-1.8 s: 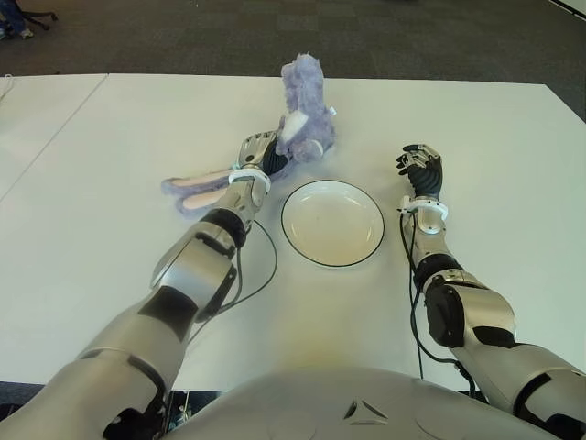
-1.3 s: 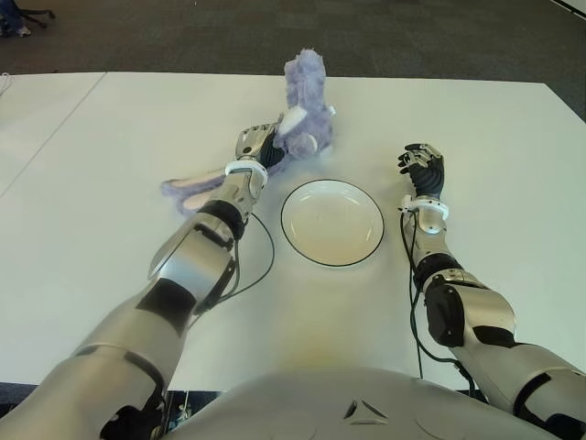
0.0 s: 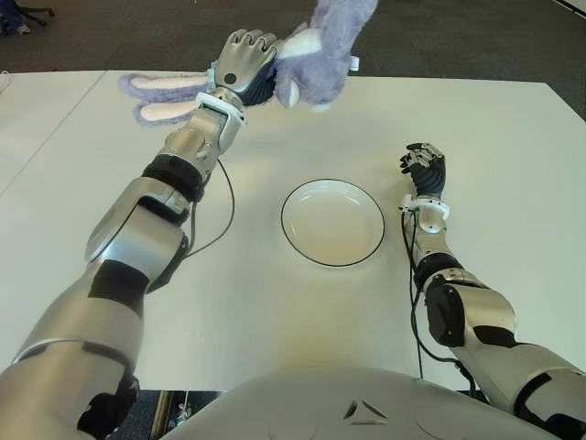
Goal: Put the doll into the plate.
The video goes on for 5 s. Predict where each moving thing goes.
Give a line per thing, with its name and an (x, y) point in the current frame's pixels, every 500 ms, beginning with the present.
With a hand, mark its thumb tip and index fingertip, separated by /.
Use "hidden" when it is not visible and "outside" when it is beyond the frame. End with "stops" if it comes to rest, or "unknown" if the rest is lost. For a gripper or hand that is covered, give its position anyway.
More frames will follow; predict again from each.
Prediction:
purple plush bunny: (289, 61) (319, 80) (344, 123) (335, 146) (324, 168) (317, 176) (314, 172) (316, 174) (320, 178) (319, 179) (330, 180)
white plate with dark rim: (332, 223) (332, 223) (332, 223) (332, 223) (332, 223) (335, 222) (340, 220) (348, 226) (353, 233) stops
left robot hand: (284, 84)/(283, 45) (302, 108)/(314, 66) (315, 149)/(335, 107) (310, 169)/(327, 132) (304, 187)/(317, 157) (303, 196)/(311, 165) (305, 197)/(309, 159) (302, 202)/(310, 159) (294, 205)/(306, 164) (288, 204)/(302, 166) (296, 202)/(314, 164)

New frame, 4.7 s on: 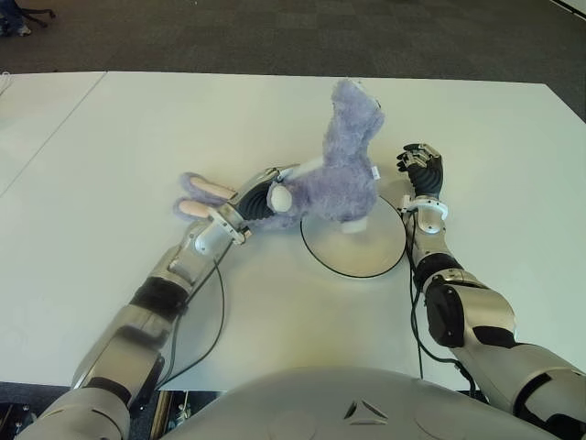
purple plush bunny: (319, 180) (341, 181) (363, 183) (388, 176) (401, 180) (386, 196) (376, 197) (369, 182) (365, 174) (362, 170) (365, 176)
white plate with dark rim: (353, 234) (353, 232) (353, 231) (351, 230) (350, 229) (349, 229) (350, 228) (351, 215) (352, 206) (352, 202) (350, 211)
left robot hand: (287, 204)/(300, 166) (305, 199)/(326, 162) (322, 194)/(351, 159) (347, 182)/(384, 149) (364, 182)/(405, 153) (356, 198)/(388, 169) (343, 206)/(371, 177) (337, 197)/(362, 165) (337, 192)/(357, 156) (337, 192)/(353, 152) (331, 199)/(348, 159)

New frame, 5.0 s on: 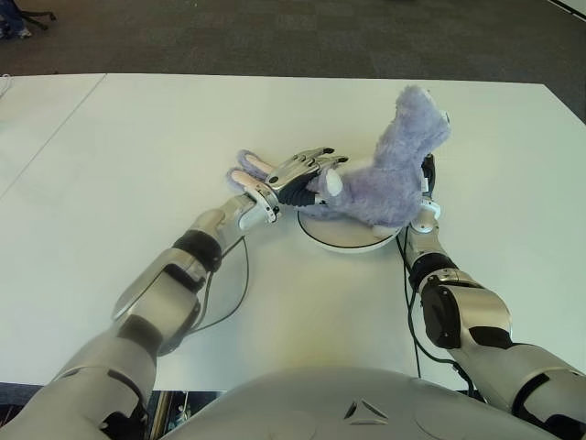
purple plush bunny: (365, 176) (366, 180) (366, 183) (366, 182) (365, 181) (363, 184) (361, 187) stops
white plate with dark rim: (350, 211) (349, 214) (348, 216) (348, 216) (348, 216) (346, 218) stops
left robot hand: (331, 199)/(348, 159) (331, 202)/(348, 162) (331, 204)/(349, 164) (330, 204)/(348, 163) (327, 206)/(344, 161) (318, 190)/(333, 139) (309, 174)/(321, 116) (297, 160)/(307, 96) (259, 151)/(260, 85) (175, 126)/(155, 71) (162, 120)/(138, 94)

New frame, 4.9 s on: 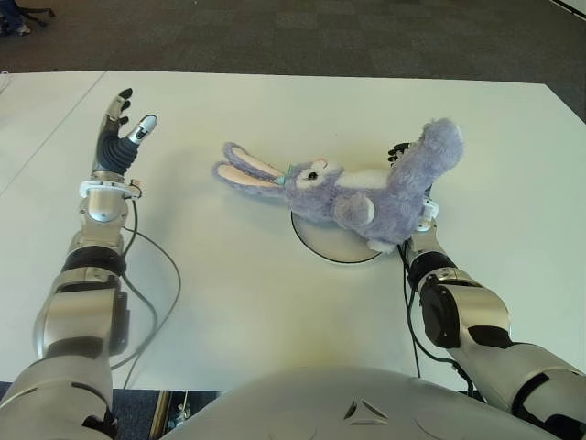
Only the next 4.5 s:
left robot hand: (156, 118)/(132, 92) (187, 125)/(163, 106) (218, 132)/(194, 120) (244, 138)/(221, 131) (249, 138)/(230, 131) (251, 139)/(233, 131) (253, 141)/(233, 131) stops

